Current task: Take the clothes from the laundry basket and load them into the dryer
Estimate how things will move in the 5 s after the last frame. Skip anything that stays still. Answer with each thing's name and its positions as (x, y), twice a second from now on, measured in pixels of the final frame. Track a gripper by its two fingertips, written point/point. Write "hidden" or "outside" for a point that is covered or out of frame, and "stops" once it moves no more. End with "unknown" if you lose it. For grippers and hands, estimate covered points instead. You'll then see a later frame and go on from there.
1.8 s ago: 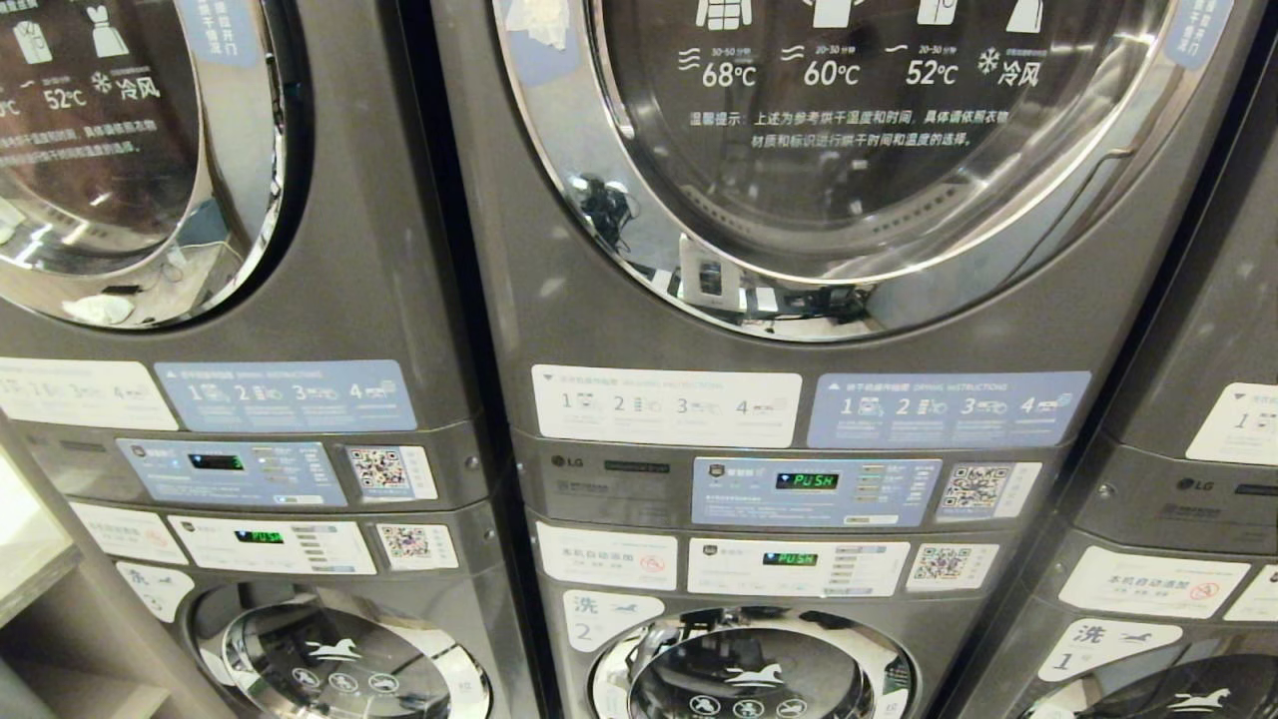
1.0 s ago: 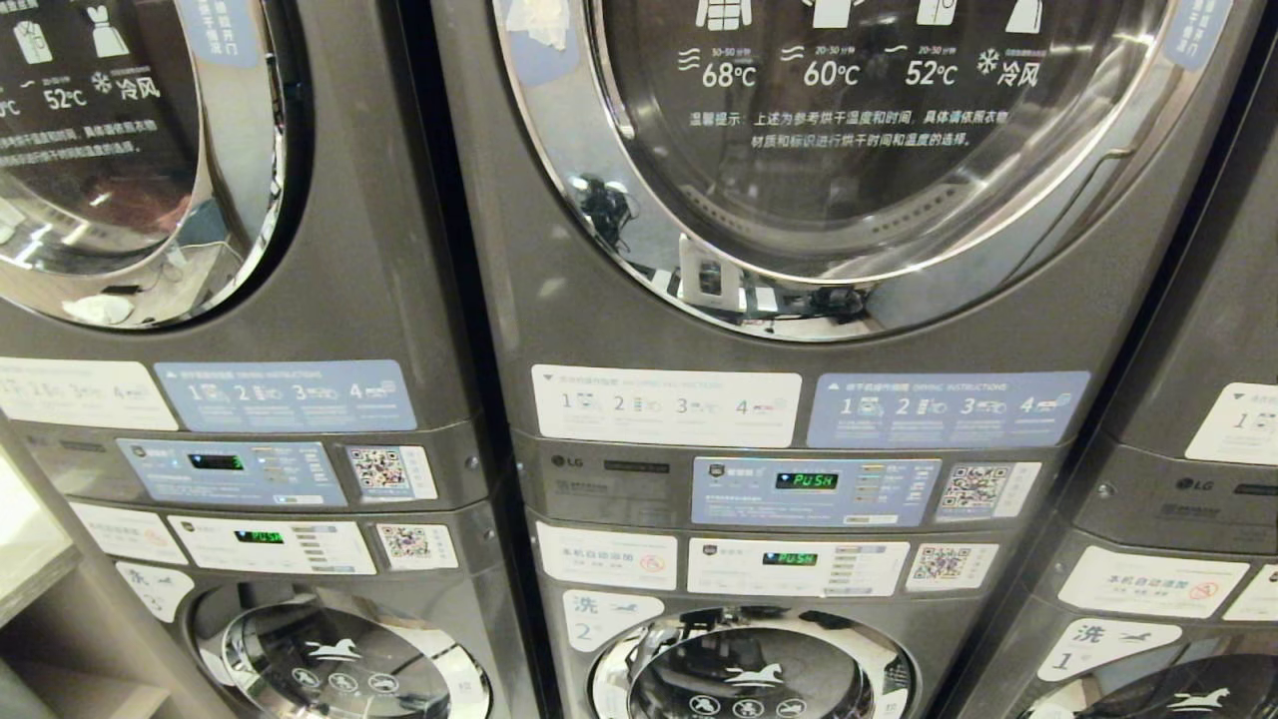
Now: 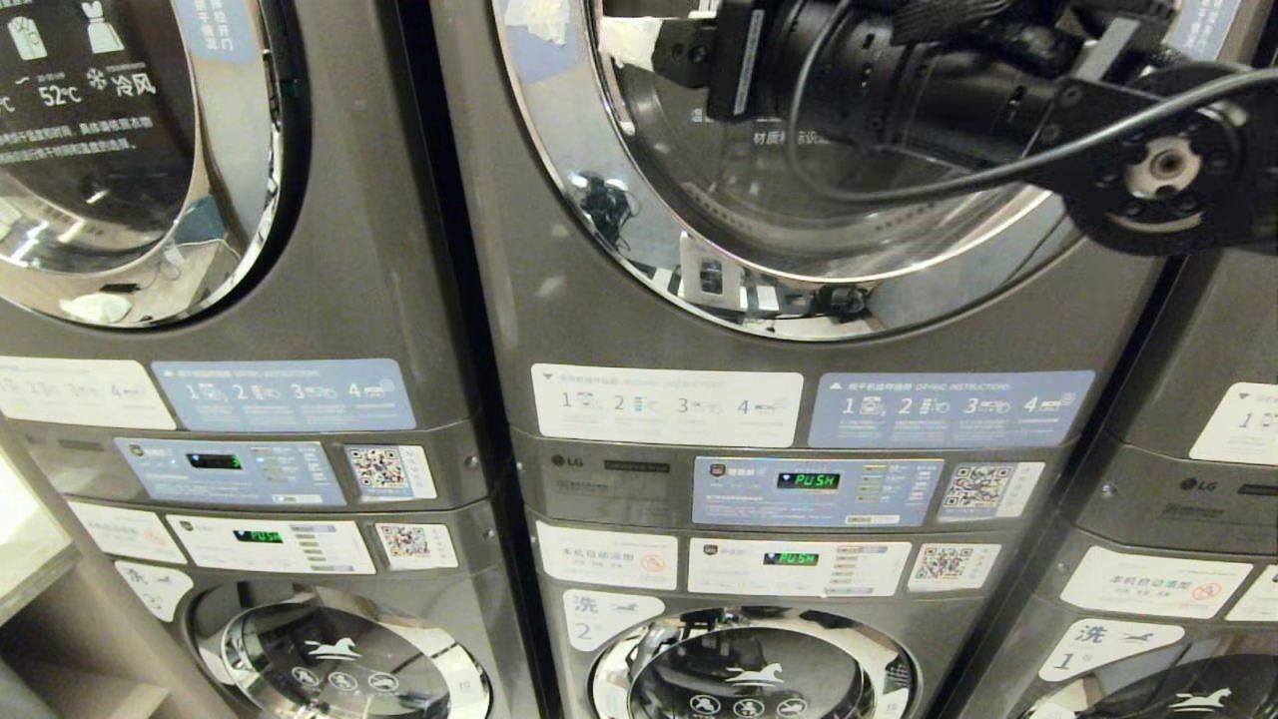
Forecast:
round glass dryer door: (855, 136) (855, 136) (855, 136) (855, 136) (854, 136) (850, 139) (837, 147) (828, 154) (829, 160) (832, 165) (840, 169)
right gripper: (597, 34)/(611, 30) (557, 71)/(625, 52) (527, 108)/(624, 78) (518, 138)/(609, 103) (515, 152)/(606, 113) (503, 157)/(606, 111) (509, 122)/(607, 77) (587, 100)/(648, 51) (605, 89)/(663, 38) (609, 95)/(678, 38) (631, 163)/(723, 76)

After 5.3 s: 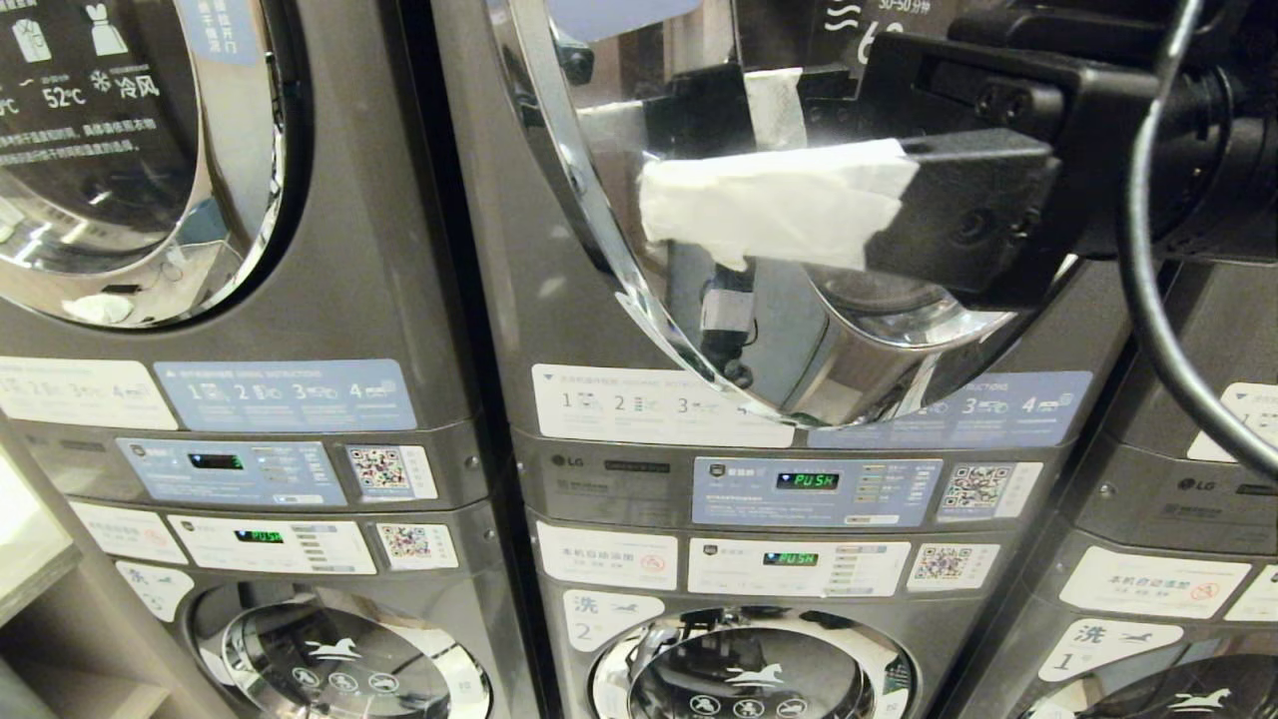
round glass dryer door: (845, 172) (893, 185) (923, 196) (923, 196) (923, 196) (923, 196) (923, 196) (923, 196) (921, 196) (901, 196) (863, 196)
right gripper: (643, 200)/(747, 96) (862, 275)/(875, 128) (1146, 144)/(972, 68) (1158, 10)/(1078, 0) outside outside outside outside outside outside outside

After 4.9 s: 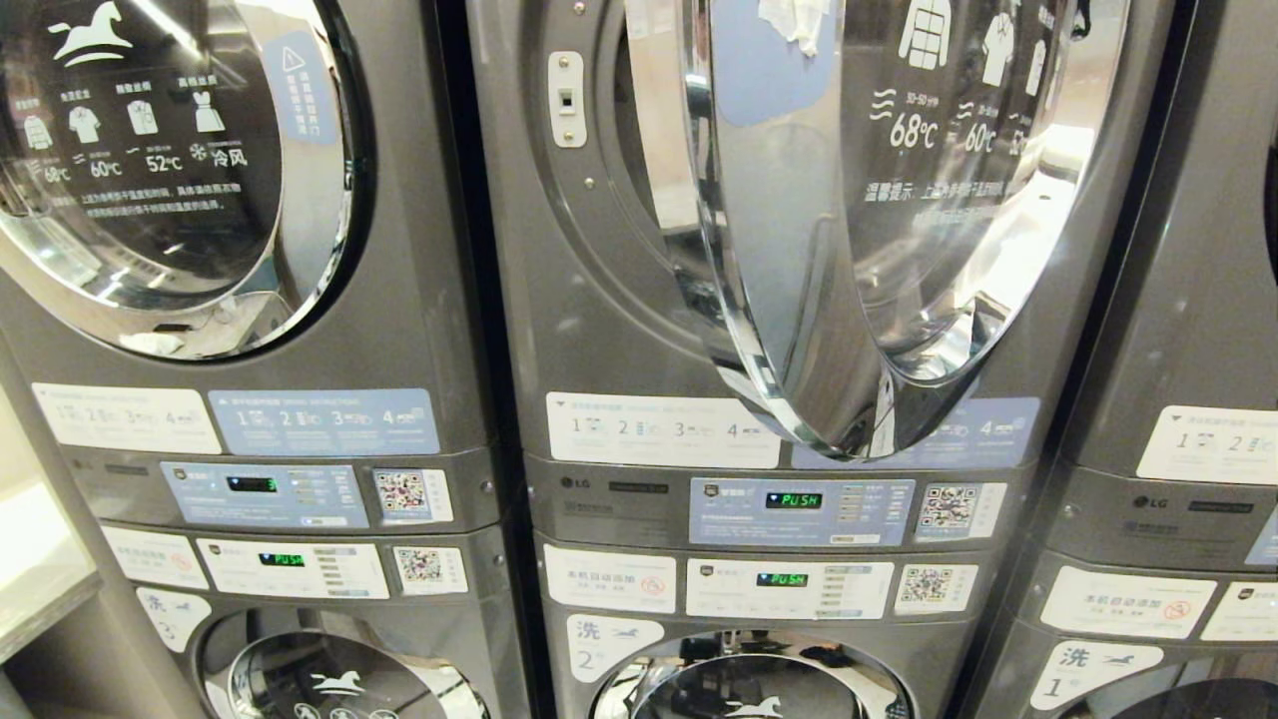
round glass dryer door: (869, 196) (828, 196) (713, 197) (561, 199) (447, 200) (444, 200) (442, 200) (436, 204) (431, 209) (425, 214) (419, 226)
left gripper: outside outside outside outside outside outside outside outside outside (150, 297)/(142, 283) (185, 318)/(177, 303)

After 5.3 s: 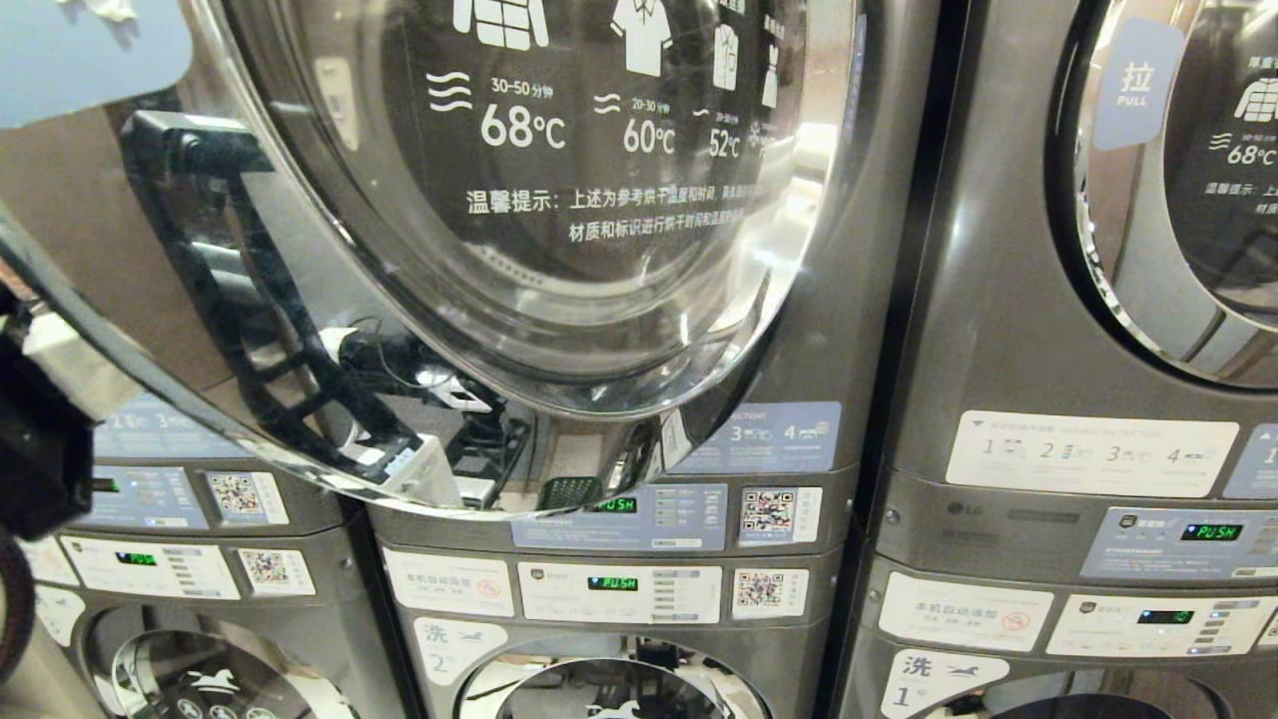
round glass dryer door: (415, 232) (440, 247) (465, 263) (531, 278) (625, 291) (718, 305) (749, 310) (737, 297) (718, 276) (702, 257) (739, 253)
left gripper: (204, 330)/(196, 314) (298, 371)/(291, 353) (392, 413)/(385, 393) (450, 418)/(444, 398) (485, 400)/(479, 380) (520, 382)/(514, 362) (534, 387)/(528, 367) (536, 392)/(530, 372) (537, 391)/(530, 371) (548, 370)/(542, 350) (639, 303)/(633, 285)

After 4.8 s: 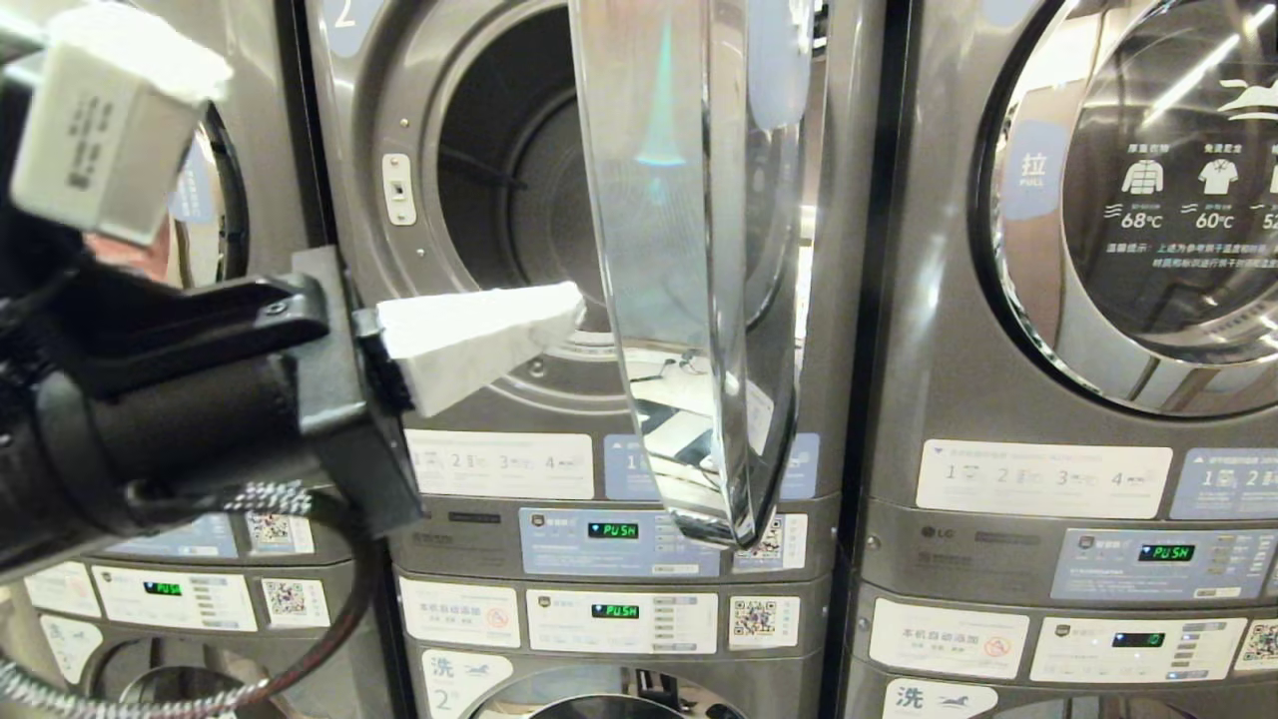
round glass dryer door: (699, 250) (824, 255) (1048, 250) (1062, 234) (1077, 218) (1078, 207) stops
left gripper: (581, 310)/(575, 292) (744, 297)/(738, 279) (978, 306)/(972, 288) (748, 326)/(743, 311) (518, 347)/(514, 334) (332, 587)/(326, 575) outside outside outside outside outside

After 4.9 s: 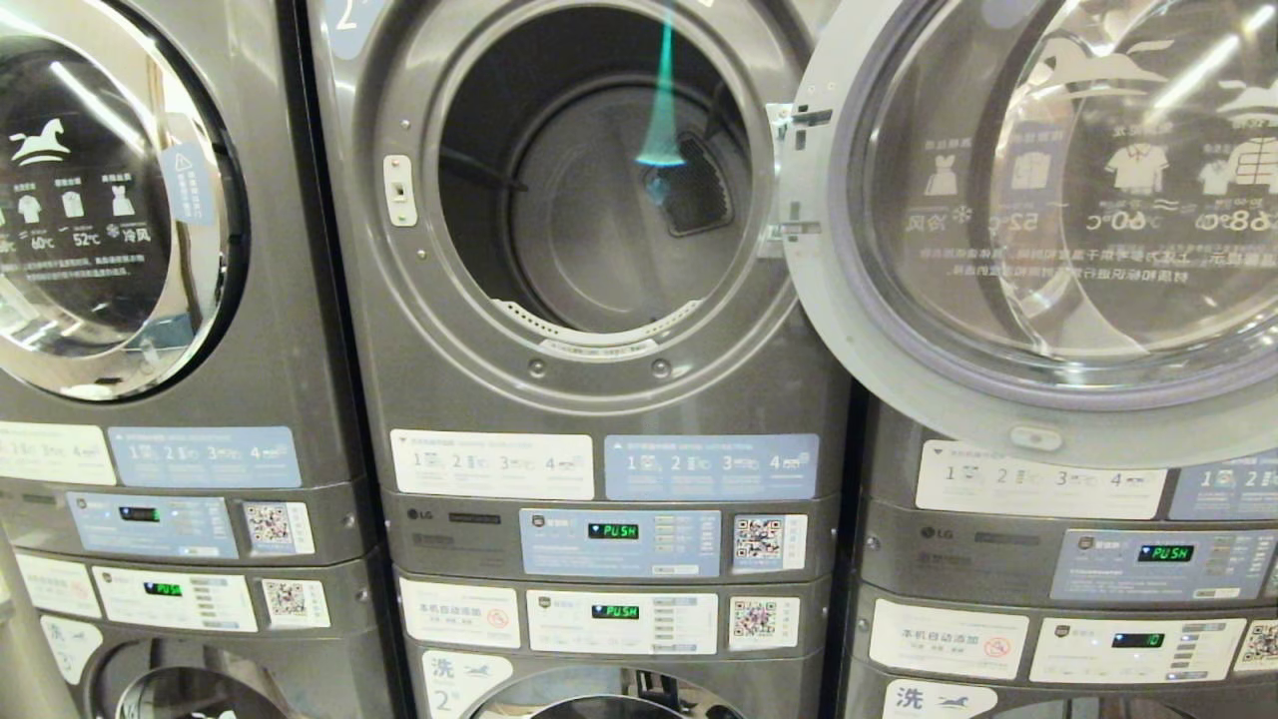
round glass dryer door: (1078, 204) (1057, 200) (948, 183) (881, 175) (841, 173) (830, 169) (859, 157) (889, 152) (899, 148) stops

